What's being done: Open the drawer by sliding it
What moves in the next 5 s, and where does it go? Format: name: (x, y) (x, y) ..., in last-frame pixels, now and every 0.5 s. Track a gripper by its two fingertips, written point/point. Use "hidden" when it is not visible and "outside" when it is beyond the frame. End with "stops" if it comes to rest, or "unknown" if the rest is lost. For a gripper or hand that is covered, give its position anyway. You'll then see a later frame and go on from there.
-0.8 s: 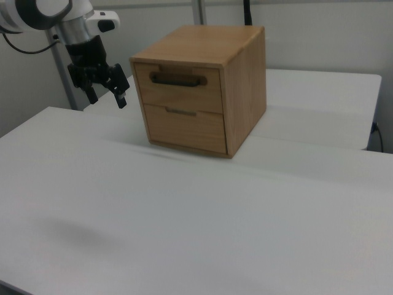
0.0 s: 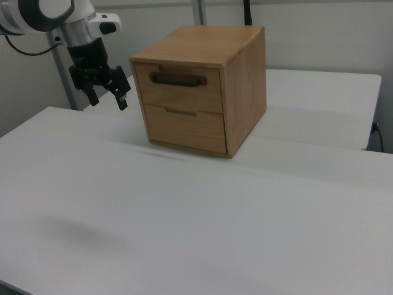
wooden drawer with black handle: (190, 75) (190, 75) (190, 75) (190, 75) (190, 75) (187, 79) (182, 86) (169, 98) (156, 111) stops
gripper: (124, 108)/(98, 105) (129, 104)/(104, 101) (151, 92)/(144, 70) (170, 92)/(174, 69) (178, 89)/(181, 74) (179, 88)/(180, 84) (165, 101)/(166, 97) (148, 118)/(149, 115) (139, 129)/(139, 126) (130, 107)/(129, 93) (111, 105)/(99, 91)

